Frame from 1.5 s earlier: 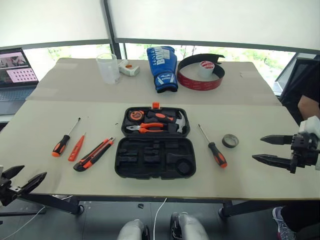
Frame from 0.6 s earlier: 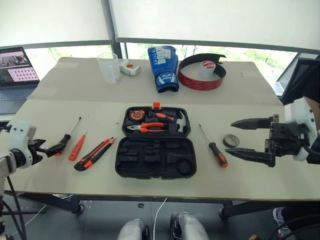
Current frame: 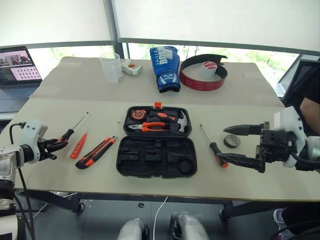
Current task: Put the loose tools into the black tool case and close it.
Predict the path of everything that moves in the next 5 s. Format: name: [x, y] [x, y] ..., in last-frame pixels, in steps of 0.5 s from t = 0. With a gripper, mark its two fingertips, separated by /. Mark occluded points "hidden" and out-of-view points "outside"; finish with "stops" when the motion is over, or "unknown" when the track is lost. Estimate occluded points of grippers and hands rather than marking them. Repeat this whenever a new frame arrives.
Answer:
black and orange flathead screwdriver: [70, 130] [98, 134] [127, 138] [150, 142] stops
black and orange Phillips screwdriver: [215, 148] [215, 148] [215, 148] [215, 148] [215, 148] [215, 148] [215, 148] [215, 148] [215, 148] [201, 127] [166, 143]
left gripper: [58, 140]/[68, 143] [87, 138]/[93, 143] [115, 136]/[118, 144] [137, 134]/[137, 146] [146, 126]/[151, 140] [149, 137]/[149, 140] [147, 138]/[146, 142] [149, 112]/[149, 134] [147, 135]/[144, 157] [122, 142]/[121, 164] [118, 140]/[119, 163]
right gripper: [223, 130]/[217, 155] [222, 135]/[214, 159] [220, 139]/[212, 163] [219, 141]/[210, 165] [219, 140]/[210, 164] [219, 137]/[209, 161] [221, 139]/[210, 160] [231, 151]/[213, 160] [224, 157]/[211, 160] [216, 133]/[209, 139] [180, 138]/[178, 148]

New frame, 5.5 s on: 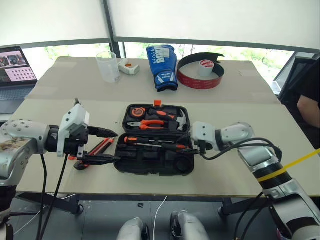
orange voltage tester pen: [78, 148] [78, 148] [78, 148] [78, 148] [78, 148] [76, 146] [72, 144] [105, 144] [139, 146] [138, 149] [138, 149]
left gripper: [118, 136]/[121, 158] [120, 135]/[122, 157] [119, 134]/[122, 157] [83, 147]/[94, 163] [48, 157]/[68, 163] [56, 149]/[71, 152] [73, 142]/[78, 144] [105, 142]/[106, 145] [139, 143]/[137, 149] [138, 146]/[135, 151] [134, 137]/[130, 156]
right gripper: [177, 141]/[175, 151] [166, 137]/[161, 145] [161, 145]/[160, 148] [166, 124]/[164, 135] [171, 128]/[171, 151] [175, 133]/[174, 159] [179, 136]/[176, 163] [186, 144]/[181, 171] [190, 149]/[185, 177] [193, 149]/[186, 175] [191, 151]/[184, 178]

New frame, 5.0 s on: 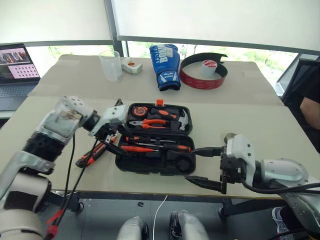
orange and black utility knife: [95, 154] [95, 154] [95, 154] [96, 153] [98, 152] [99, 151] [100, 149] [115, 146] [141, 150] [149, 161] [150, 163]
left gripper: [134, 137]/[130, 156] [144, 137]/[143, 140] [142, 143]/[141, 147] [130, 149]/[131, 154] [94, 155]/[102, 165] [60, 164]/[75, 177] [80, 151]/[91, 163] [102, 146]/[105, 156] [126, 145]/[123, 157] [136, 149]/[131, 163] [137, 145]/[130, 163]
right gripper: [191, 151]/[184, 178] [190, 149]/[184, 175] [192, 149]/[185, 174] [190, 147]/[184, 172] [186, 140]/[182, 166] [182, 136]/[181, 161] [179, 141]/[177, 167] [184, 148]/[181, 174] [191, 152]/[187, 178] [192, 150]/[185, 176] [190, 146]/[183, 172]

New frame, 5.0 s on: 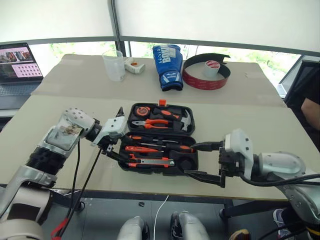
black and orange flathead screwdriver: [150, 140] [150, 140] [150, 140] [150, 140] [150, 140] [150, 140] [150, 140] [150, 140] [150, 140] [150, 140] [153, 146]
black and orange Phillips screwdriver: [170, 147] [170, 147] [170, 147] [170, 147] [170, 147] [170, 147] [170, 147] [170, 147] [170, 147] [170, 147] [171, 154]
orange voltage tester pen: [143, 149] [143, 149] [143, 149] [143, 149] [143, 149] [143, 149] [143, 149] [143, 149] [143, 149] [143, 149] [145, 157]
orange and black utility knife: [150, 163] [150, 163] [150, 163] [150, 164] [150, 164] [150, 164] [150, 164] [150, 164] [150, 164] [150, 164] [152, 171]
small black tape roll: hidden hidden hidden hidden [232, 141] [229, 141] [197, 157] [189, 164] [189, 165] [189, 165] [191, 173]
left gripper: [137, 145]/[130, 163] [139, 149]/[133, 160] [141, 153]/[137, 158] [146, 138]/[145, 149] [149, 121]/[149, 144] [148, 137]/[144, 161] [149, 149]/[142, 175] [150, 149]/[143, 176] [129, 140]/[133, 160] [118, 142]/[118, 144] [123, 149]/[122, 152]
right gripper: [190, 146]/[183, 172] [190, 147]/[183, 173] [191, 148]/[183, 174] [214, 144]/[203, 164] [239, 138]/[227, 149] [226, 138]/[221, 144] [194, 158]/[189, 165] [184, 162]/[182, 178] [198, 143]/[191, 157] [202, 146]/[202, 149] [201, 151]/[202, 152]

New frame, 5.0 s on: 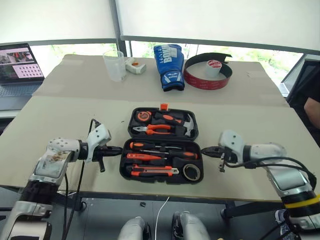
black and orange flathead screwdriver: [153, 146] [153, 150] [153, 152] [153, 153] [154, 147] [157, 132] hidden hidden hidden hidden hidden
black and orange Phillips screwdriver: [171, 154] [171, 157] [171, 159] [171, 160] [172, 152] [174, 136] hidden hidden hidden hidden hidden
orange voltage tester pen: [145, 157] [145, 161] [145, 163] [145, 164] [146, 157] [150, 142] hidden hidden hidden hidden hidden
orange and black utility knife: [152, 171] [152, 175] [152, 177] [153, 179] [154, 170] [158, 152] hidden hidden hidden hidden hidden
small black tape roll: [191, 173] [193, 176] [193, 178] [194, 179] [195, 168] [194, 149] hidden hidden hidden hidden hidden
black tool case with orange latch: [162, 146] [162, 150] [162, 151] [162, 152] [164, 142] [166, 126] [166, 142] [170, 143] [171, 144] [174, 145] [173, 146]
left gripper: [123, 149]/[122, 152] [126, 144]/[125, 147] [129, 134]/[129, 137] [133, 125]/[132, 127] [129, 118]/[128, 121] [124, 109]/[126, 113] [112, 125]/[119, 133] [132, 120]/[134, 123] [148, 123]/[147, 125] [159, 135]/[159, 137] [170, 142]/[168, 145]
right gripper: [201, 151]/[202, 152] [199, 146]/[200, 148] [196, 136]/[197, 139] [193, 127]/[194, 130] [195, 119]/[196, 121] [206, 109]/[204, 114] [216, 134]/[208, 142] [201, 158]/[199, 162] [195, 164]/[196, 167] [199, 159]/[199, 162] [199, 163]/[200, 165]

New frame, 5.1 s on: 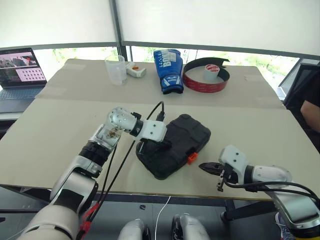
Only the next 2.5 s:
left gripper: [171, 143]/[170, 146] [170, 144]/[168, 146] [170, 144]/[169, 146] [175, 144]/[173, 146] [178, 141]/[176, 144] [177, 142]/[175, 145]
right gripper: [198, 166]/[199, 167] [196, 151]/[196, 153] [202, 160]/[202, 163] [197, 166]/[198, 168] [191, 156]/[192, 158] [191, 152]/[192, 155]

